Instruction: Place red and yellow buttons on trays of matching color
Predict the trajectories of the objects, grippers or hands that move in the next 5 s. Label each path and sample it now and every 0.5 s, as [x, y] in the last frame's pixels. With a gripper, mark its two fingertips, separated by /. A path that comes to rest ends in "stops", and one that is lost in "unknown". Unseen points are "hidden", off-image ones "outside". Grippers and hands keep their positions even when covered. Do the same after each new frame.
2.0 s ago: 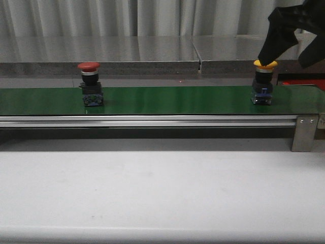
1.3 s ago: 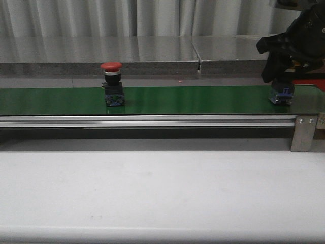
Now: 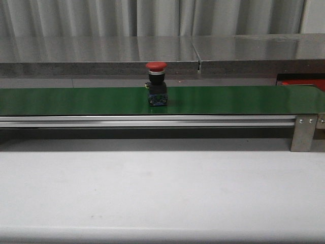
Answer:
red push button: [157, 84] [173, 84] [191, 83] [209, 83] [225, 83] [241, 83] [294, 38] [314, 61] [318, 80] [317, 86] [317, 87]
robot's right gripper: outside outside outside [301, 47]/outside [229, 71]/[258, 74] [225, 74]/[240, 75] [280, 29]/[294, 31] [310, 46]/[323, 49] [303, 79]/[316, 81] [296, 69]/[319, 75] [306, 2]/outside

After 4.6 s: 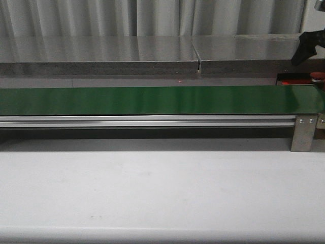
robot's right gripper: [295, 62]/[318, 67] outside outside outside outside stops

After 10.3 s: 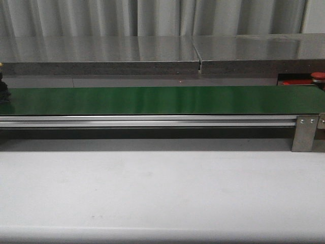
yellow push button: [1, 84] [11, 83] [27, 83] [43, 83] [60, 83] [78, 83] [95, 82] [109, 82] [124, 82] [139, 82] [155, 82]

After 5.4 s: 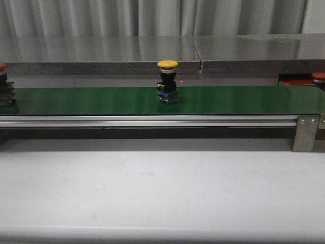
yellow push button: [168, 82] [184, 82] [200, 82] [216, 82] [233, 81] [250, 81] [266, 82] [275, 82] hidden hidden hidden
red push button: [3, 85] [17, 85] [32, 85] [48, 85] [64, 84] [80, 84] [97, 84] [113, 84] [130, 84] [146, 84] [164, 84]
robot's right gripper: outside outside outside outside outside [278, 49]/[312, 52] [251, 68]/[279, 70] [273, 65]/[289, 67] outside stops

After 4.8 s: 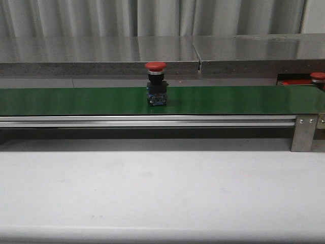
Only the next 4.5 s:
red push button: [156, 84] [174, 83] [190, 83] [209, 83] [226, 83] [242, 83] [266, 70] [288, 50] hidden hidden
robot's right gripper: outside outside outside outside [294, 62]/[322, 60] [240, 73]/[265, 72] [241, 77]/[255, 77] outside outside outside

